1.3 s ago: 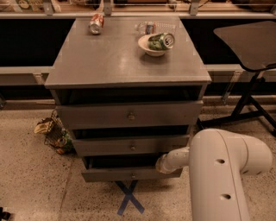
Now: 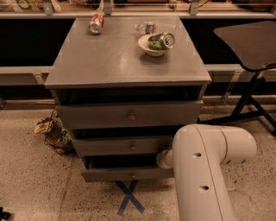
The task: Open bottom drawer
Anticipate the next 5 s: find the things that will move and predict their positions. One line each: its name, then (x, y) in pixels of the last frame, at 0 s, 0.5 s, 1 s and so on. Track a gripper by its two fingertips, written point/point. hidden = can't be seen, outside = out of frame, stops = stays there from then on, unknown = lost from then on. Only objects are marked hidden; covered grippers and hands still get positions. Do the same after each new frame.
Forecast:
white robot gripper: (155, 161)/(158, 166) (154, 162)/(157, 166) (153, 163)/(156, 167) (152, 164)/(155, 168) (151, 165)/(154, 168) (150, 165)/(153, 169) (150, 167)/(153, 170) stops

